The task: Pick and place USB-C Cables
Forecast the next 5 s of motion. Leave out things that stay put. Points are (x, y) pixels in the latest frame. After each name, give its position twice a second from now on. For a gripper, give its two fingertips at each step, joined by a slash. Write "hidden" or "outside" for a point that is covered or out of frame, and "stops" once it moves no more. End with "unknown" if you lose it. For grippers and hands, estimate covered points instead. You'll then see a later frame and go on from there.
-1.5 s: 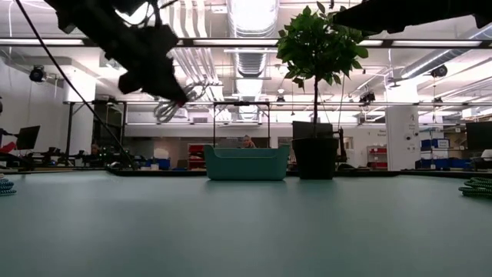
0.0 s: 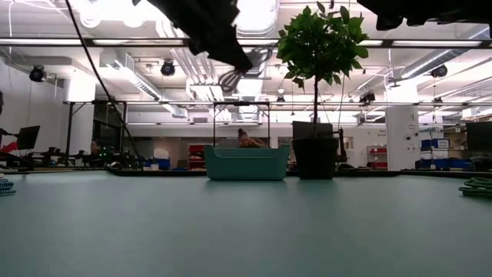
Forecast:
white coiled cable: (245, 69) (243, 90) (240, 112) (240, 123) (239, 137) (240, 141) stops
robot's left gripper: (247, 64)/(248, 64) (242, 92)/(243, 92) (238, 109)/(239, 110) (243, 119)/(243, 120) (240, 130)/(240, 130) (240, 136)/(240, 136) stops

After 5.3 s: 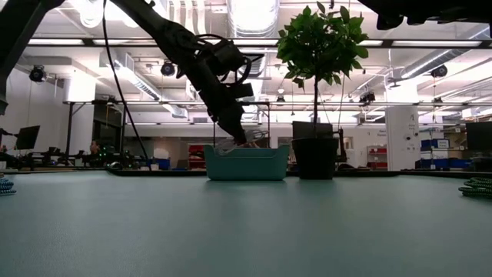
robot's left gripper: (243, 137)/(243, 137) (242, 142)/(243, 142) (241, 142)/(242, 143) (240, 142)/(241, 143) (240, 142)/(241, 143) (240, 142)/(241, 143) (243, 138)/(244, 140) (245, 136)/(246, 137) (244, 137)/(246, 138) (243, 136)/(246, 138) (250, 115)/(253, 116)

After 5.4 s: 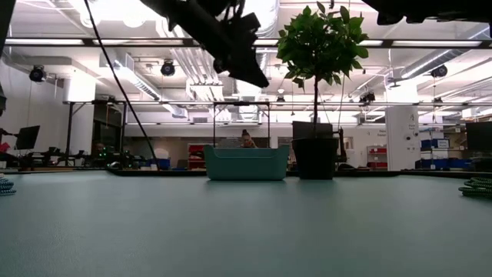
blue braided cable: (5, 187) (5, 187) (5, 187) (5, 187) (5, 187) (8, 186) (13, 186) (18, 185) (55, 129) (141, 25) (188, 19)
robot's left gripper: (261, 81)/(264, 81) (234, 97)/(236, 94) (121, 113)/(124, 108) outside outside outside outside outside (66, 127)/(66, 127) outside outside

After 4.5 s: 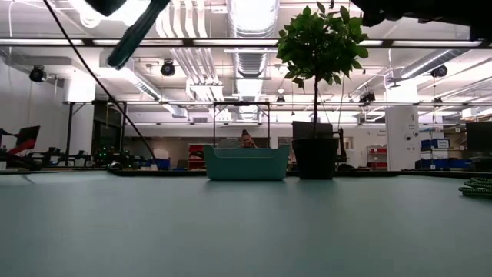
blue braided cable: (141, 25) (188, 19) (208, 17) (210, 17) (210, 17) (215, 20) (230, 29) (228, 95) (244, 136) hidden hidden
robot's left gripper: outside outside outside outside outside outside (164, 5)/outside (155, 5)/outside (150, 7)/outside stops
robot's right gripper: outside outside outside outside outside outside (208, 1)/(209, 1) (207, 82)/(208, 82) (225, 131)/(225, 130) (226, 142)/(228, 140) (223, 131)/(226, 128)

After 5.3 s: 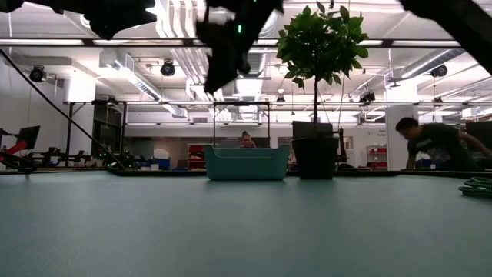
robot's right gripper: (207, 93)/(211, 93) (210, 27)/(215, 37) (235, 20)/(244, 33) (268, 38)/(281, 50) (318, 81)/(335, 88) (389, 109)/(408, 111) (433, 133)/(453, 133) (489, 146)/outside outside outside outside

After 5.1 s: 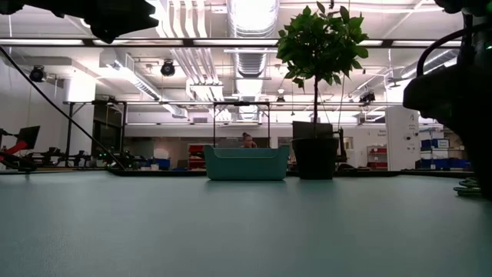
green braided cable: (477, 188) (473, 187) (467, 186) (464, 186) (456, 176) (448, 166) (422, 143) (371, 115) (319, 91) (277, 65) (241, 39)
robot's right gripper: outside outside outside outside (479, 178)/(484, 179) (465, 172)/(469, 174) (387, 133)/(390, 137) (338, 101)/(339, 105) (293, 69)/(294, 73) (263, 43)/(264, 46) (234, 10)/(234, 12)

